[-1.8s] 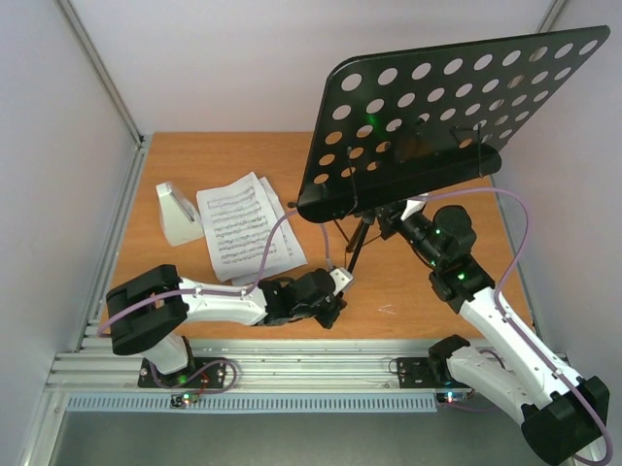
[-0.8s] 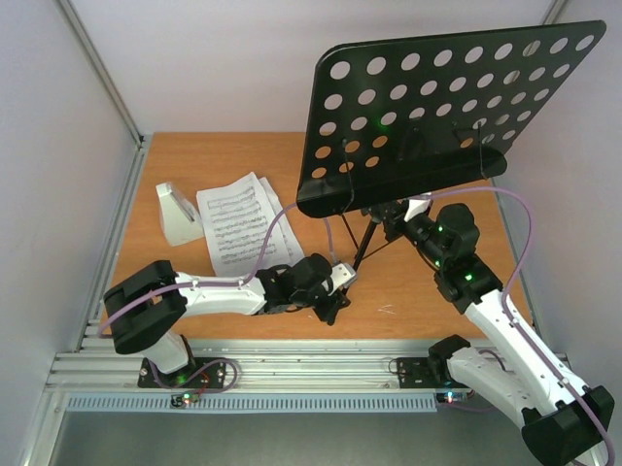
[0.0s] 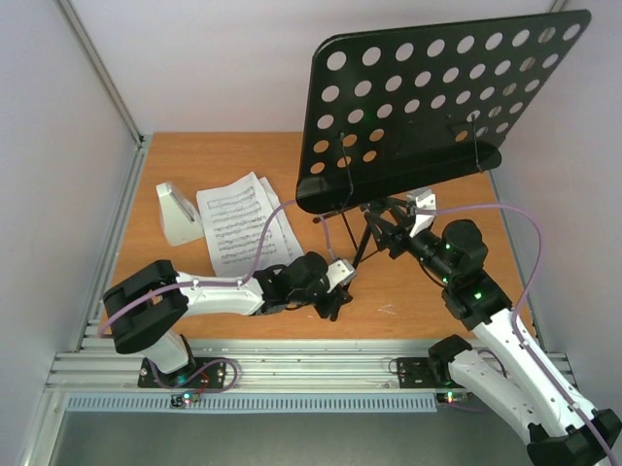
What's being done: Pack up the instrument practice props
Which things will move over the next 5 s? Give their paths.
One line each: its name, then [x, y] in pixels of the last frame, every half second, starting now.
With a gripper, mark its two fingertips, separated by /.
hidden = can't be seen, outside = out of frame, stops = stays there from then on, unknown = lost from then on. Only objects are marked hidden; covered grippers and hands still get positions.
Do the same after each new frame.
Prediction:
black tripod music stand: [421, 145] [408, 139] [399, 134] [395, 129] [401, 122] [407, 116] [396, 134] [387, 151] [381, 163] [372, 183] [362, 196]
robot's left gripper: [349, 293]/[351, 297] [349, 291]/[351, 294] [348, 291]/[350, 294] [348, 289]/[350, 293] [349, 288]/[352, 291] [357, 288]/[360, 291] [346, 314]/[349, 316] [337, 312]/[340, 313] [325, 306]/[329, 307] [315, 303]/[319, 305] [323, 288]/[333, 294]
robot's right gripper: [365, 217]/[388, 195] [366, 209]/[391, 190] [362, 190]/[378, 177] [355, 181]/[369, 169] [357, 173]/[363, 168] [375, 155]/[382, 151] [368, 178]/[374, 176] [361, 186]/[367, 184] [357, 191]/[363, 189] [352, 203]/[357, 203] [349, 210]/[354, 210]

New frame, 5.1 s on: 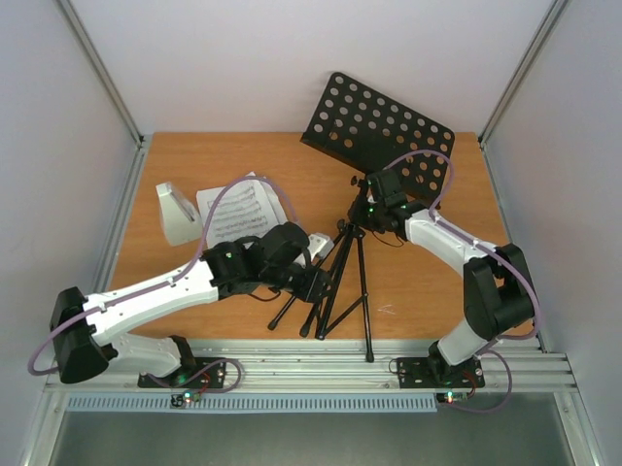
black tripod music stand: [361, 198] [359, 201] [358, 205] [357, 207] [355, 216] [353, 229] [353, 224] stops
robot's left gripper: [325, 283]/[336, 290] [309, 261]/[334, 277] [293, 251]/[321, 266] [289, 251]/[317, 267] [289, 253]/[318, 269] [286, 256]/[317, 272] [266, 255]/[299, 268] [258, 291]/[284, 298] [286, 315]/[302, 320] [297, 323]/[308, 326] [297, 327]/[304, 329]
robot's right gripper: [348, 211]/[353, 211] [346, 212]/[352, 212] [348, 214]/[353, 213] [348, 217]/[354, 216] [348, 225]/[353, 224] [340, 220]/[353, 218] [348, 205]/[373, 199] [377, 255]/[396, 253] [358, 310]/[369, 310] [346, 318]/[353, 318] [339, 319]/[343, 318]

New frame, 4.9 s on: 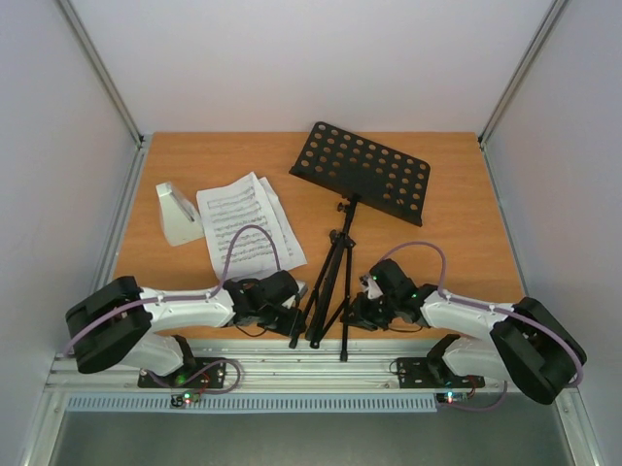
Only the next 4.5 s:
robot's left gripper: [297, 326]/[305, 329] [305, 328]/[308, 329] [299, 320]/[311, 324] [292, 313]/[310, 321] [310, 321]/[317, 324] [309, 324]/[313, 325] [289, 299]/[316, 313] [275, 247]/[307, 258] [210, 200]/[241, 197] [202, 206]/[234, 206]
robot's right gripper: [341, 319]/[344, 319] [330, 316]/[332, 316] [334, 316]/[340, 315] [340, 324]/[345, 323] [331, 320]/[334, 319] [325, 317]/[327, 317] [334, 317]/[351, 310] [338, 264]/[367, 249] [420, 202]/[455, 202] [434, 221]/[470, 221]

